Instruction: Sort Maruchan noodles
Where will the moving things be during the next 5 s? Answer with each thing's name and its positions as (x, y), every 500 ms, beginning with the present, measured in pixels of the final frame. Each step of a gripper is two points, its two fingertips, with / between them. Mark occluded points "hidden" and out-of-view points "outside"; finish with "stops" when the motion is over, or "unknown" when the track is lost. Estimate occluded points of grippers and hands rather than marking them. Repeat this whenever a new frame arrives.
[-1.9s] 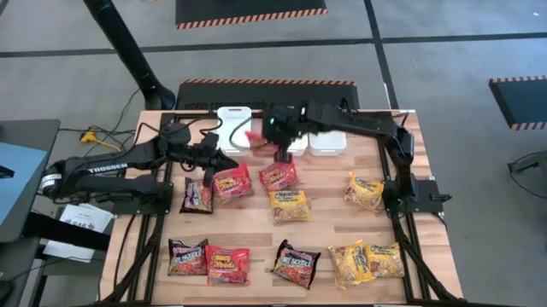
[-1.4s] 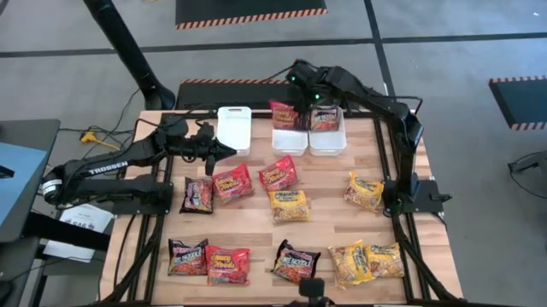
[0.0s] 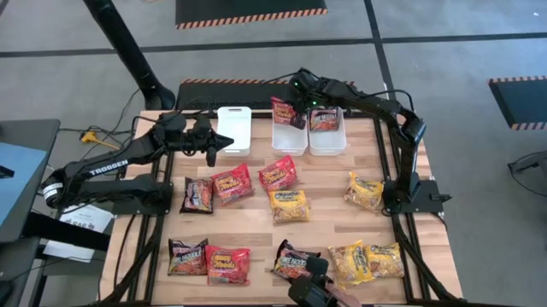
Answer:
yellow noodle packet: (289, 206) (289, 206) (289, 206) (289, 206) (289, 206) (289, 206) (289, 206) (289, 206) (287, 207) (283, 205) (276, 195)
robot's left gripper: (233, 140)/(233, 140) (233, 141)/(233, 141) (232, 144)/(232, 144) (232, 143)/(232, 143) (230, 146)/(230, 146) (228, 155)/(228, 155) (225, 165)/(224, 169) (224, 167)/(223, 172) (224, 167)/(223, 172) (224, 164)/(225, 168) (223, 163)/(226, 163)
robot's right gripper: (293, 107)/(293, 107) (293, 109)/(295, 105) (291, 112)/(294, 103) (296, 126)/(302, 113) (289, 161)/(295, 150) (289, 200)/(295, 188) (286, 216)/(294, 205) (286, 217)/(294, 207) (288, 219)/(289, 218) (286, 213)/(286, 213) (280, 200)/(280, 200)

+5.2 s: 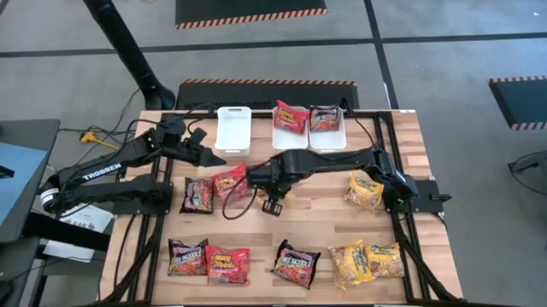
yellow noodle packet: (273, 189) (261, 174) (250, 158) (249, 156) (248, 157) (248, 157) (249, 158) (249, 157) (246, 152) (238, 138) (232, 122)
robot's left gripper: (223, 162)/(226, 161) (226, 154)/(229, 153) (226, 151)/(229, 150) (228, 148)/(230, 147) (229, 151)/(231, 150) (237, 151)/(239, 150) (239, 153)/(239, 153) (239, 153)/(239, 153) (239, 148)/(239, 148) (236, 134)/(236, 134) (228, 118)/(228, 118)
robot's right gripper: (274, 189)/(274, 189) (265, 164)/(265, 164) (259, 157)/(259, 157) (257, 155)/(257, 155) (255, 155)/(255, 155) (254, 158)/(254, 158) (255, 158)/(255, 158) (256, 160)/(258, 153) (264, 145)/(267, 135) (277, 123)/(280, 113) (281, 114)/(285, 104)

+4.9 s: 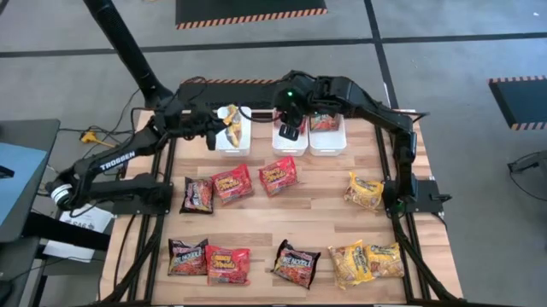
yellow noodle packet: (232, 125) (232, 107) (234, 97) (238, 102) (240, 107) (239, 110) (239, 112) (239, 115) stops
robot's left gripper: (230, 121)/(230, 121) (225, 106)/(225, 106) (233, 89)/(233, 89) (236, 97)/(236, 97) (239, 103)/(239, 103) (233, 103)/(234, 104) (232, 105)/(233, 106) (232, 111)/(232, 112) (229, 111)/(231, 112) (224, 112)/(229, 115) (221, 111)/(226, 113)
robot's right gripper: (280, 116)/(283, 105) (284, 107)/(287, 97) (283, 103)/(287, 94) (283, 103)/(287, 94) (283, 103)/(287, 94) (283, 104)/(287, 94) (283, 104)/(287, 94) (282, 106)/(286, 96) (280, 110)/(283, 100) stops

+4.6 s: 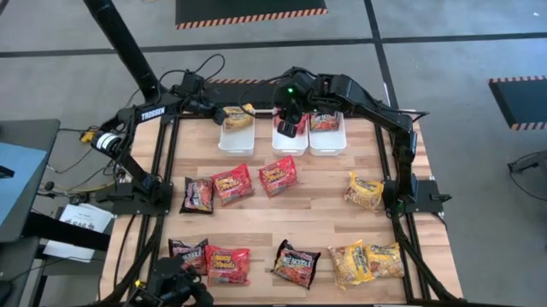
robot's left gripper: (225, 113)/(229, 116) (221, 111)/(226, 113) (220, 105)/(225, 106) (233, 127)/(235, 128) (232, 145)/(234, 148) (218, 147)/(219, 154) (202, 160)/(203, 167) (200, 164)/(200, 172) (199, 161)/(200, 169) stops
robot's right gripper: (279, 112)/(282, 102) (279, 112)/(282, 102) (279, 112)/(282, 102) (282, 127)/(283, 114) (285, 144)/(283, 130) (279, 156)/(276, 142) (266, 171)/(262, 158) (264, 177)/(261, 165) (279, 181)/(277, 169) (279, 182)/(279, 171) (278, 183)/(278, 182)

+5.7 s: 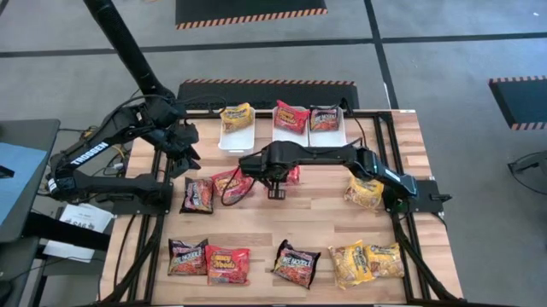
red noodle packet: (280, 171) (285, 141) (289, 122) (290, 121) (290, 121) (291, 122) (291, 126) (291, 133) (290, 133) stops
robot's left gripper: (200, 160)/(201, 167) (200, 157)/(200, 165) (200, 157)/(201, 165) (204, 154)/(205, 161) (204, 150)/(206, 157) (204, 149)/(207, 157) (204, 149)/(207, 156) (205, 148)/(207, 156) (205, 147)/(208, 155) stops
robot's right gripper: (281, 173)/(281, 173) (288, 137)/(288, 137) (286, 115)/(286, 115) (289, 118)/(289, 118) (289, 120)/(289, 120) (288, 119)/(289, 113) (289, 124)/(292, 117) (290, 143)/(293, 137) (299, 146)/(302, 141) (295, 133)/(298, 128) (298, 132)/(300, 127)

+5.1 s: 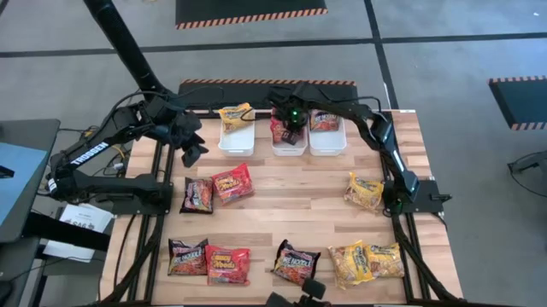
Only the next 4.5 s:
robot's left gripper: (205, 142)/(208, 150) (192, 158)/(196, 164) (181, 179)/(183, 186) (169, 199)/(171, 206) (179, 214)/(181, 220) (182, 229)/(184, 237) (180, 243)/(181, 252) (187, 249)/(189, 258) (187, 255)/(188, 259) (188, 256)/(188, 256)
robot's right gripper: (297, 132)/(300, 127) (293, 129)/(295, 123) (292, 139)/(295, 133) (284, 168)/(287, 163) (286, 189)/(288, 183) (287, 200)/(289, 194) (287, 204)/(289, 197) stops

